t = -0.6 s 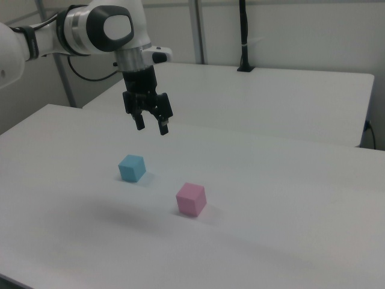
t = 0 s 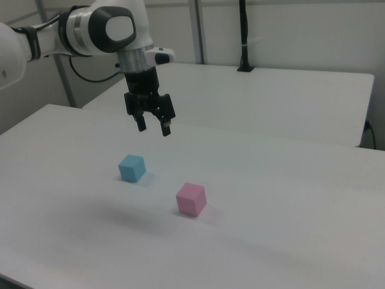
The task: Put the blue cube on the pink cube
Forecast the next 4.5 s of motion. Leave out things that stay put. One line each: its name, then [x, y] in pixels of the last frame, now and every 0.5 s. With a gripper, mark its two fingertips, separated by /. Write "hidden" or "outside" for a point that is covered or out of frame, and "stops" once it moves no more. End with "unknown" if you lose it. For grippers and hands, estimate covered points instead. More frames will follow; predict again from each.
blue cube: [132, 168] [132, 168] [132, 168] [133, 168] [148, 166] [163, 164] [177, 165] [186, 181] [188, 182] [190, 182]
gripper: [167, 135]/[145, 131] [172, 135]/[149, 130] [140, 138]/[116, 134] [138, 162]/[117, 158] [139, 168]/[121, 166] [151, 144]/[138, 142] [188, 167]/[172, 164] [196, 181]/[180, 178] [200, 183]/[185, 179] [182, 161]/[160, 153]

